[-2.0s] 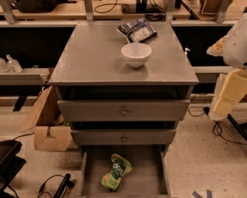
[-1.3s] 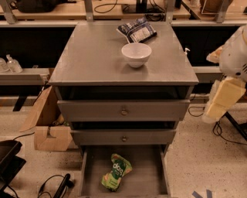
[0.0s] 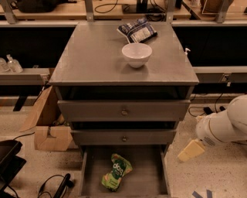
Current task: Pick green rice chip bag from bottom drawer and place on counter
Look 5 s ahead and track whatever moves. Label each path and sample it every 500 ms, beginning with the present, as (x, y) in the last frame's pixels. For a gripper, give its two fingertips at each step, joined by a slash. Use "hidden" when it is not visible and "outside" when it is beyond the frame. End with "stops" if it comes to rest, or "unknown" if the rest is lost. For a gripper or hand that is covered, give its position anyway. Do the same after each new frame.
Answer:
robot gripper: (180, 159)/(197, 118) (178, 159)/(195, 118) (162, 155)/(180, 117) (149, 157)/(164, 124) (150, 166)/(165, 135) (145, 169)/(161, 139) (132, 179)/(148, 151) (122, 181)/(137, 156) (112, 182)/(128, 159) (107, 181)/(121, 160) (105, 179)/(117, 161)

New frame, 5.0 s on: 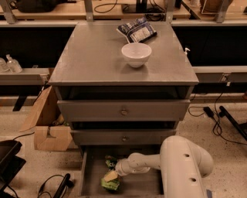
green rice chip bag: (113, 173) (112, 174) (111, 176) (110, 178) (110, 178) (112, 177) (120, 175) (131, 178) (140, 183) (148, 182) (155, 174)
robot gripper: (105, 179)/(117, 161) (104, 178)/(112, 163) (104, 180)/(111, 166) (104, 181)/(111, 167) (105, 181)/(112, 167) (108, 177)/(113, 167) (117, 172)/(121, 166) (129, 175)/(132, 169) (138, 181)/(142, 173) (146, 180)/(150, 172) (155, 170)/(159, 162)

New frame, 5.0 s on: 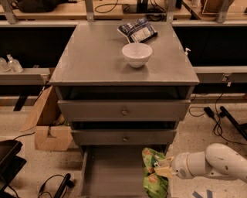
green rice chip bag: (155, 174) (156, 172) (160, 166) (166, 139) (166, 116) (162, 95) (159, 74) (146, 49) (132, 24) (112, 14) (96, 14)
robot gripper: (155, 170)/(159, 162) (156, 167)/(160, 160) (161, 160)/(165, 152) (169, 133)/(173, 125) (169, 110)/(174, 102) (166, 89)/(171, 81) (162, 68)/(167, 60) (148, 41)/(153, 33) (134, 14)/(138, 7) (113, 3)/(117, 0) (97, 4)/(101, 0)

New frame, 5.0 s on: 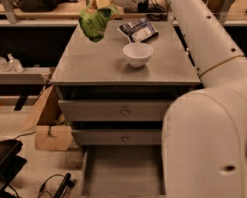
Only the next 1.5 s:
green rice chip bag: (96, 14) (93, 16) (90, 19) (88, 20)
robot gripper: (97, 4)/(101, 0) (93, 6)/(97, 1) (90, 9)/(94, 2) (87, 10)/(91, 3)

